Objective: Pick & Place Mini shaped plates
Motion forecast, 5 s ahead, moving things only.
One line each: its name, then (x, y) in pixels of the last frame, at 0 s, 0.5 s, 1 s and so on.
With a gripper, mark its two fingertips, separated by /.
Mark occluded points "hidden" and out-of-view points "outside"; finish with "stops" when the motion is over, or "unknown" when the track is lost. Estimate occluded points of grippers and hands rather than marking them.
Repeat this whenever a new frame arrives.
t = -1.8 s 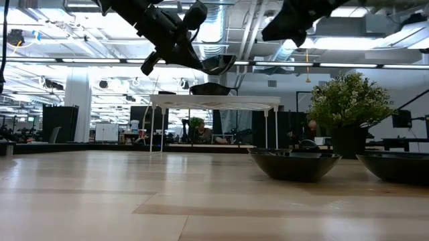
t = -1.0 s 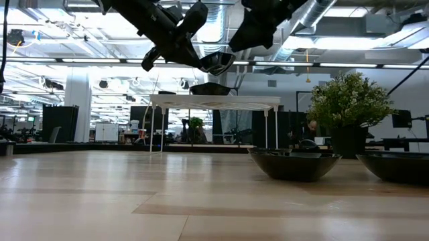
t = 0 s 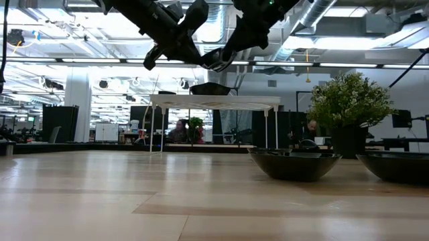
small black shaped plate: (218, 60) (220, 59) (226, 60) (239, 65) (250, 69) (249, 81) (248, 93) stops
robot's left gripper: (205, 71)/(205, 71) (206, 70)/(206, 69) (204, 69)/(210, 64) (191, 44)/(199, 34) (185, 64)/(194, 55) (185, 64)/(192, 55) (161, 58)/(166, 48) stops
robot's right gripper: (224, 49)/(226, 51) (225, 50)/(225, 50) (226, 51)/(226, 52) (235, 58)/(235, 58) (253, 63)/(253, 63) (257, 75)/(257, 75) (251, 95)/(251, 95) (252, 96)/(252, 97) (255, 98)/(256, 100) (256, 91)/(257, 93) (262, 62)/(263, 64)

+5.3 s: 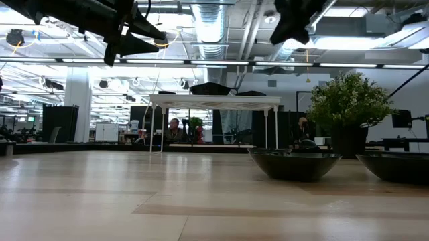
robot's left gripper: (161, 58)/(167, 48) (165, 54)/(168, 43) (163, 51)/(164, 39) (144, 36)/(142, 24) (142, 32)/(138, 19) (142, 30)/(136, 16) (140, 26)/(133, 12) stops
robot's right gripper: (270, 41)/(271, 43) (290, 30)/(291, 34) (297, 68)/(298, 70) (297, 102)/(300, 104) (298, 127)/(304, 129) (292, 128)/(303, 133) (314, 137)/(326, 139) (326, 110)/(335, 113) (331, 102)/(340, 109) (295, 115)/(304, 123) (283, 138)/(293, 147)

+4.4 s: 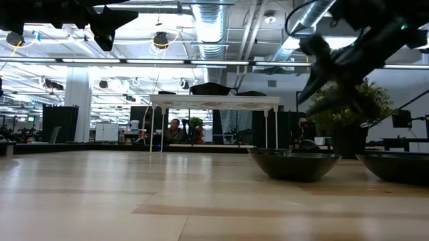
small black shaped plate: (269, 155) (269, 155) (269, 155) (266, 153) (263, 142) (262, 69) hidden hidden hidden hidden (250, 60)
robot's right gripper: (295, 102)/(303, 112) (283, 131)/(292, 140) (277, 148)/(286, 156) (278, 149)/(282, 153) (279, 148)/(279, 148) (274, 81)/(274, 81) outside outside (269, 15)/(269, 15) (271, 27)/(271, 27) (262, 63)/(262, 63)

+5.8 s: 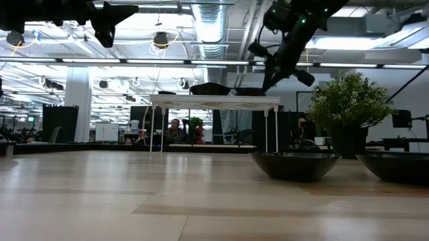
robot's right gripper: (261, 91)/(261, 91) (263, 90)/(263, 90) (262, 90)/(263, 91) (262, 87)/(265, 89) (266, 62)/(269, 65) (277, 38)/(280, 42) (302, 21)/(303, 27) (337, 5)/(336, 13) outside outside outside

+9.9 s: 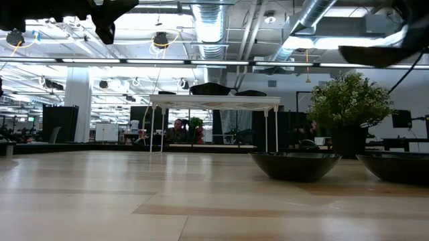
small black shaped plate: (375, 56) (299, 47) (261, 57) (255, 68) (250, 79) (250, 86) (251, 93) stops
robot's right gripper: (404, 55)/(404, 55) (313, 48)/(313, 48) (279, 59)/(279, 59) (263, 66)/(263, 66) (260, 82)/(260, 82) (262, 91)/(262, 91) (264, 92)/(264, 92) (263, 92)/(264, 92) (262, 91)/(265, 93) (272, 72)/(275, 75) (293, 23)/(295, 28)

